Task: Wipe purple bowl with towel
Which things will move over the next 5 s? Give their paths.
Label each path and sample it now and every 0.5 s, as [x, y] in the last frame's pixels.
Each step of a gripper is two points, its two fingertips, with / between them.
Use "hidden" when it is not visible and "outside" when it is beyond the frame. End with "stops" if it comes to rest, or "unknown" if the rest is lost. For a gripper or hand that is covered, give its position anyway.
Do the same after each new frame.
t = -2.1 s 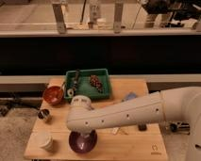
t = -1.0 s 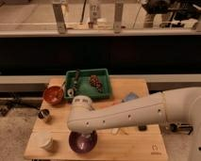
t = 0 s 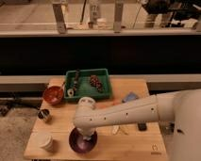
small gray-blue towel: [87, 138] [82, 142] [84, 145] [88, 143] [84, 138] [77, 143] [84, 147] [86, 147] [81, 147] [77, 146] [79, 142]
robot's right gripper: [88, 133]/[86, 133] [81, 137]/[80, 137] [84, 140]/[82, 141] [89, 137]/[88, 137] [85, 133]/[83, 133] [77, 138]/[75, 138] [84, 144]/[83, 144] [91, 137]/[90, 137] [80, 134]/[79, 135] [76, 142]/[75, 143] [84, 142]/[83, 142]

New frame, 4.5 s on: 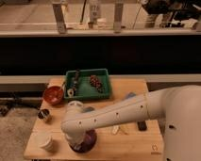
small gray-blue towel: [77, 146] [79, 142] [82, 139] [84, 135] [83, 140] [82, 144] [84, 149] [84, 143] stops
robot's right gripper: [76, 142]/[75, 143] [84, 142]/[83, 142] [90, 134]/[89, 135] [84, 131]/[82, 131] [79, 132]/[78, 132] [81, 138]/[80, 139] [84, 146]/[82, 147] [84, 138]/[82, 138] stops

